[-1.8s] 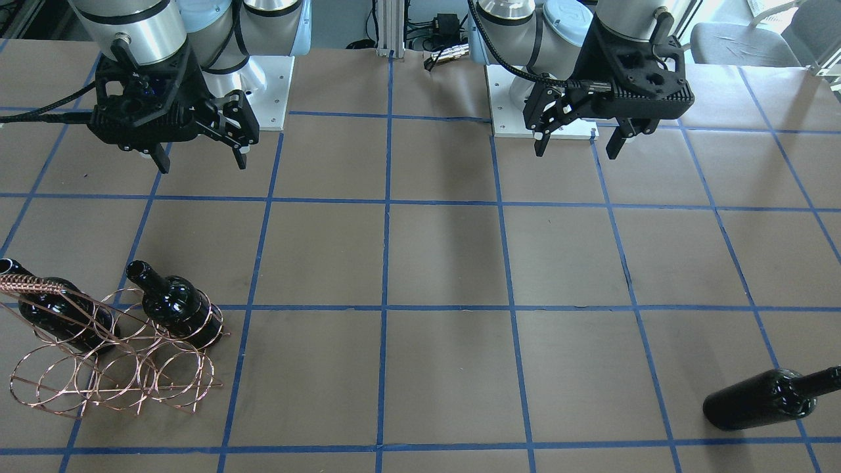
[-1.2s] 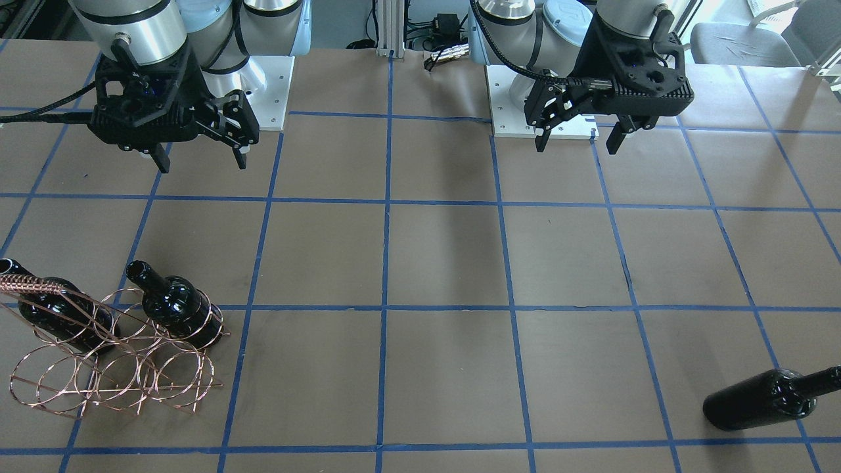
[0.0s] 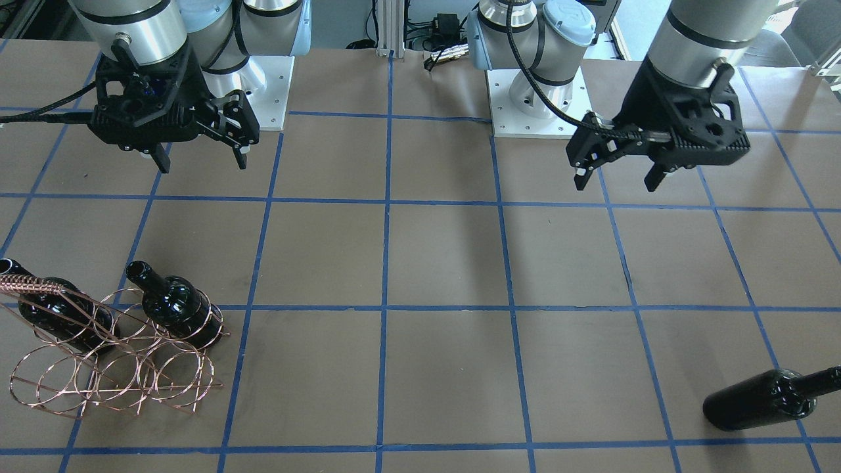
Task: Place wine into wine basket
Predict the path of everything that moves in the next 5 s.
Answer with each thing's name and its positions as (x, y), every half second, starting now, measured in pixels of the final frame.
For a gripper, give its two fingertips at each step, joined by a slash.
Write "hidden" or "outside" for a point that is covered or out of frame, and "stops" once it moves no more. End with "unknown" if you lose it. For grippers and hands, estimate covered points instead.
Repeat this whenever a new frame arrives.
robot's left gripper: (644, 186)/(580, 186) (755, 250)/(688, 246) outside/(776, 299) outside/(805, 353) outside/(806, 378) outside/(801, 394) outside/(799, 397) (833, 399)/(804, 398) (823, 394)/(805, 394) (808, 380)/(808, 380) (818, 387)/(816, 387)

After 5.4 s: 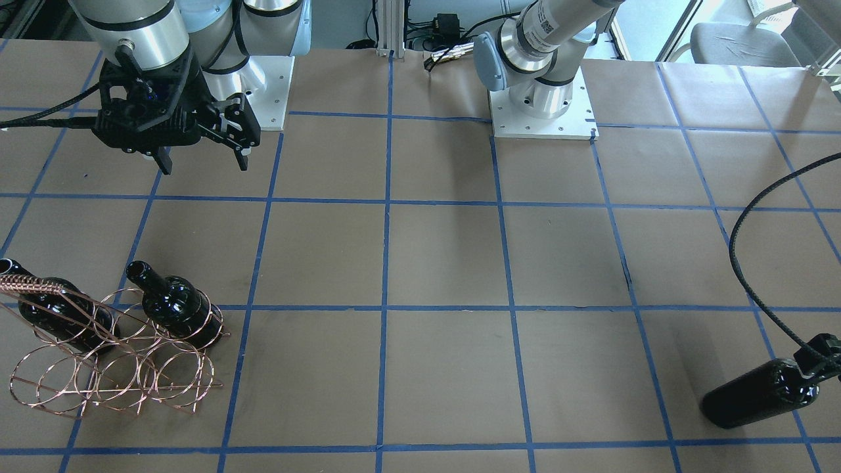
dark wine bottle: (761, 392) (760, 394) (760, 396) (760, 398) (760, 398) (761, 397) (753, 390) (705, 369) (605, 337) (540, 306) (487, 275)
robot's left gripper: outside/(799, 382) outside/(793, 378) outside/(793, 378) outside/(795, 380) (835, 384)/(798, 383) (824, 385)/(803, 384) (825, 378)/(804, 377) (771, 360)/(750, 359) (660, 322)/(638, 322) (535, 269)/(514, 269) (484, 240)/(464, 240)

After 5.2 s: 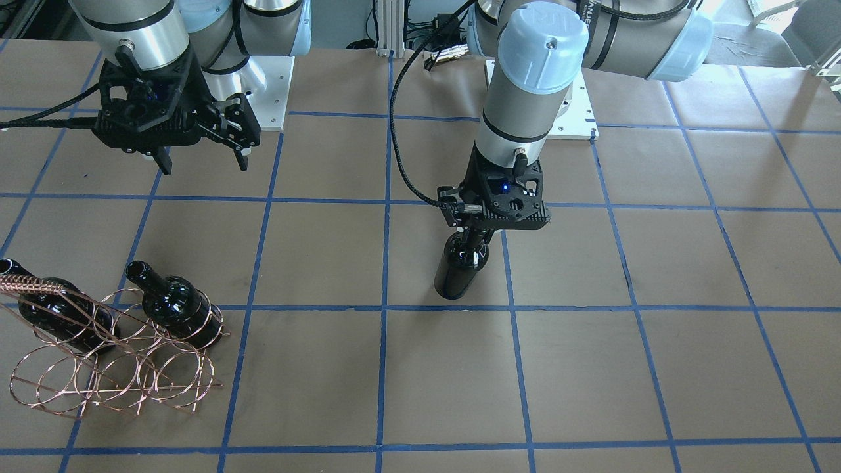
robot's left gripper: (484, 239)/(464, 239) (487, 243)/(467, 243) (486, 245)/(465, 245) (510, 232)/(454, 236) (585, 236)/(524, 243) (703, 251)/(641, 256) (739, 256)/(678, 261) (741, 258)/(681, 263) (736, 259)/(677, 264) stops
robot's right gripper: (243, 169)/(173, 171) (243, 168)/(172, 171) (242, 168)/(171, 171) (241, 166)/(170, 168) (239, 165)/(164, 167) (245, 161)/(170, 162) (361, 149)/(294, 148) (483, 154)/(421, 154) (496, 195)/(437, 191) (485, 231)/(429, 225) (484, 248)/(433, 242)

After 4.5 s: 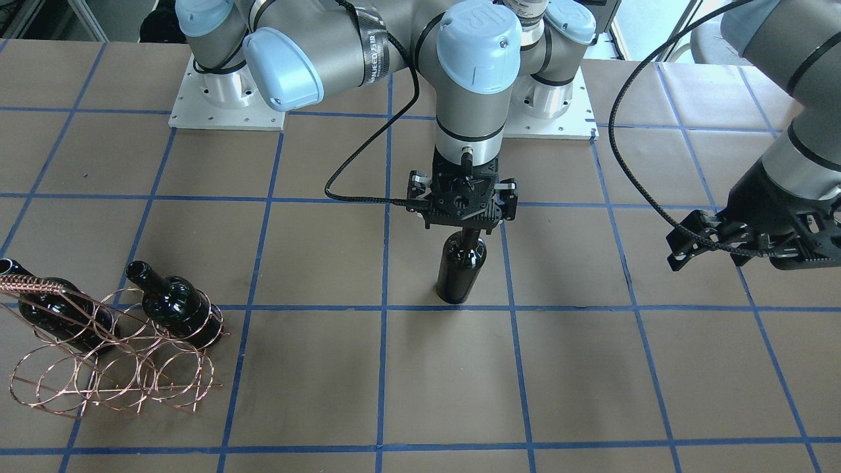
robot's left gripper: (732, 261)/(674, 265) (730, 261)/(672, 266) (729, 261)/(671, 265) (729, 261)/(671, 266) (728, 261)/(670, 266) (718, 261)/(660, 265) (703, 257)/(647, 259) stops
robot's right gripper: (485, 233)/(429, 227) (484, 249)/(434, 242) (487, 245)/(438, 239) (489, 240)/(445, 234) (490, 236)/(456, 231) (484, 235)/(461, 232) (481, 233)/(465, 231) (480, 230)/(467, 229) (501, 234)/(454, 229) (503, 236)/(453, 233) (494, 239)/(457, 237)

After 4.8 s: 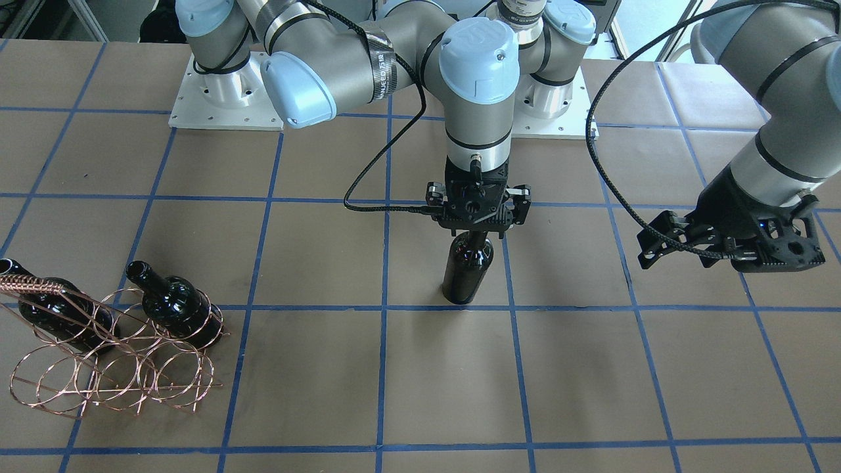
dark wine bottle: (468, 264) (469, 263) (469, 262) (444, 249) (420, 236) (325, 206) (181, 163) (118, 185) (95, 241) (78, 286) (88, 286)
robot's left gripper: (700, 262)/(644, 264) (700, 263)/(644, 265) (700, 262)/(644, 264) (700, 262)/(644, 264) (700, 263)/(644, 265) (691, 254)/(633, 255) (647, 223)/(584, 222) (622, 194)/(559, 191) stops
robot's right gripper: (499, 238)/(454, 235) (489, 240)/(461, 238) (485, 240)/(465, 239) (484, 236)/(464, 234) (459, 216)/(439, 214) (342, 163)/(319, 161) (174, 98)/(146, 96) (63, 125)/(32, 126) (42, 203)/(9, 207) (41, 244)/(9, 249) (52, 246)/(21, 250)

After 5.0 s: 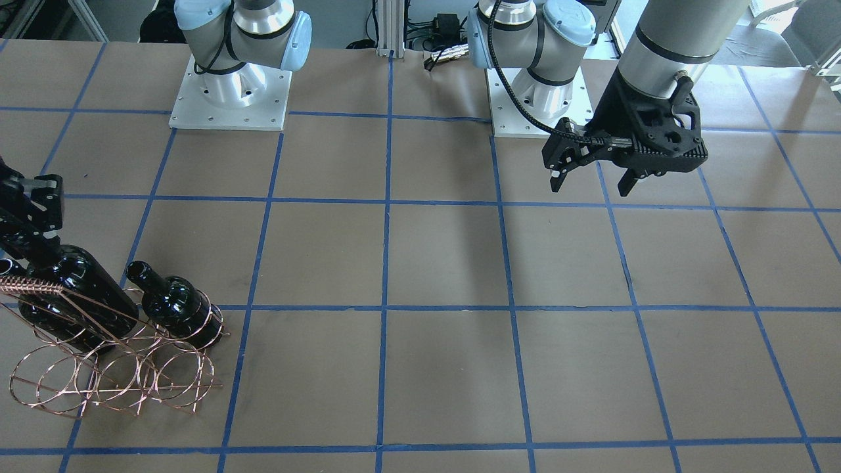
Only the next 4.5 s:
dark wine bottle: (88, 286) (89, 286) (91, 287) (99, 294) (107, 301) (115, 308) (120, 313) stops
robot's right gripper: (50, 246)/(19, 250) (60, 247)/(29, 251) (55, 247)/(25, 252) (64, 248)/(35, 253) (73, 260)/(46, 264) (87, 276)/(61, 282) (97, 286)/(72, 291) (100, 288)/(73, 294) (101, 265)/(23, 270) (174, 185)/(96, 181)

